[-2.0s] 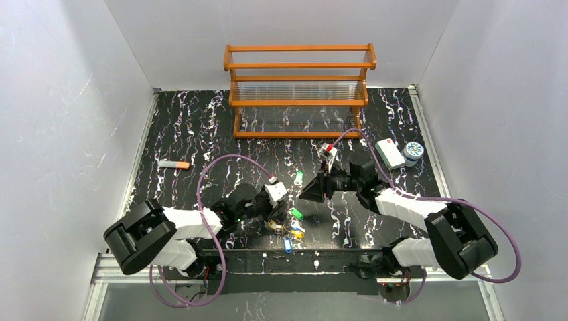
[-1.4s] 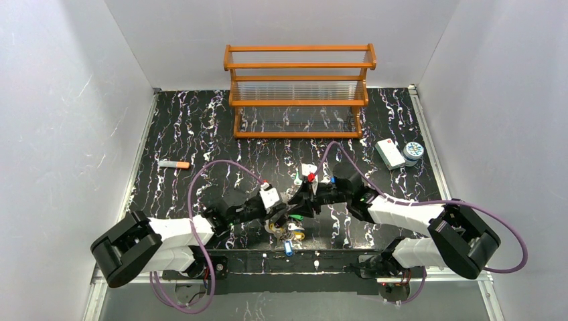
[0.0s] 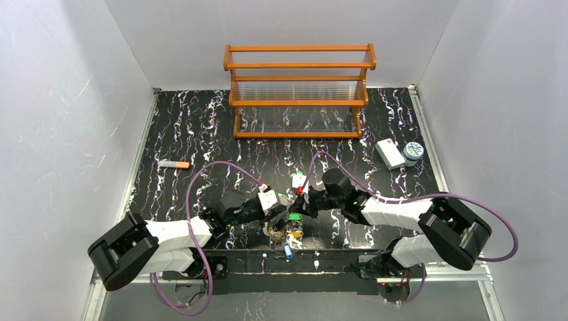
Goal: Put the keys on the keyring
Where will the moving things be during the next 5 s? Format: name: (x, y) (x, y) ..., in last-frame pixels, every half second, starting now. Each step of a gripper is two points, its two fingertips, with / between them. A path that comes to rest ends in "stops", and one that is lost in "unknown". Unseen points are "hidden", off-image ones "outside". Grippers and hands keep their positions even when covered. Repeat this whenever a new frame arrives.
robot's left gripper: (287, 207)/(287, 209) (282, 196)/(286, 204) (283, 207)/(285, 214) (287, 211)/(288, 212) stops

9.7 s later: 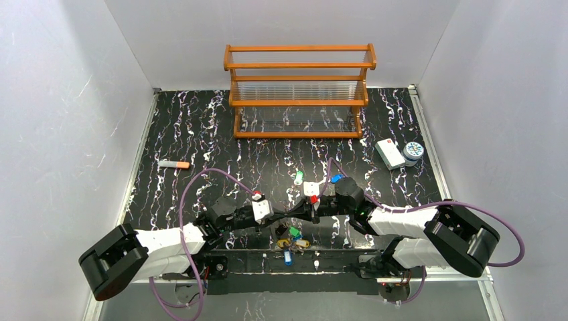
keyring with tagged keys: (288, 233) (288, 232) (287, 230) (287, 226) (286, 223) stops
robot's left gripper: (286, 214)/(286, 216) (284, 212)/(284, 213) (281, 211)/(281, 213) (280, 207)/(281, 209) stops
robot's right gripper: (285, 214)/(285, 214) (289, 215)/(290, 198) (292, 214)/(294, 193) (291, 210)/(292, 204) (286, 216)/(287, 215) (280, 209)/(280, 207) (283, 204)/(284, 202) (284, 209)/(284, 205) (284, 210)/(284, 208) stops

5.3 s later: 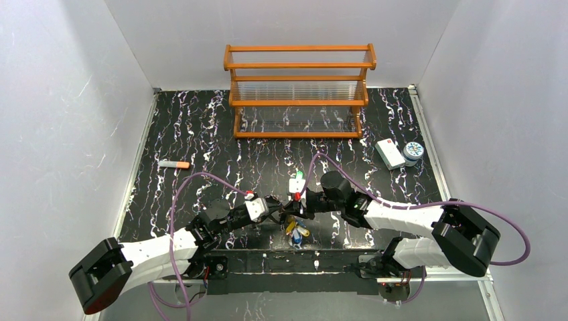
robot's right gripper: (283, 211)/(283, 208) (284, 208)/(284, 203) (283, 205)/(284, 200) (284, 211)/(284, 204) (285, 213)/(285, 206) (285, 212)/(286, 205) (291, 189)/(306, 175) (304, 170)/(318, 169) (293, 180)/(304, 176) (299, 181)/(302, 180) (299, 183)/(302, 182)

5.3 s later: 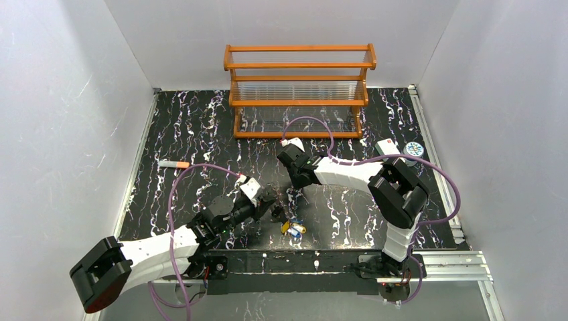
key with green tag: hidden hidden hidden (296, 200) (292, 203) (285, 206) (283, 205) (284, 204) (285, 206) (284, 206) (282, 210)
robot's right gripper: (299, 183)/(302, 182) (300, 183)/(300, 183) (298, 171)/(298, 171) (300, 181)/(300, 181) (290, 201)/(290, 201) (283, 199)/(283, 199) (279, 199)/(279, 199) (281, 195)/(281, 195) (281, 196)/(281, 196) (280, 200)/(281, 197) (283, 200)/(285, 195)

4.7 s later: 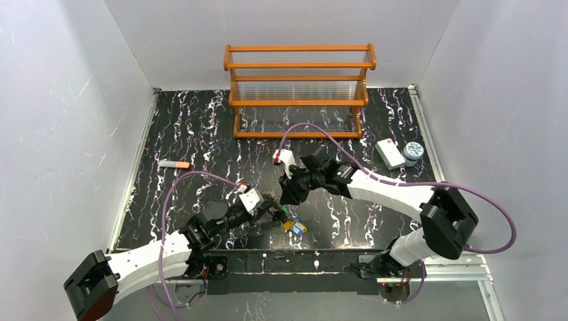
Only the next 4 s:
robot's right gripper: (280, 202)/(282, 197) (286, 201)/(288, 195) (287, 210)/(287, 201) (285, 214)/(285, 204) (284, 216)/(284, 205) (282, 211)/(282, 203) (281, 207)/(280, 202) (280, 206)/(280, 206) (278, 194)/(278, 194)

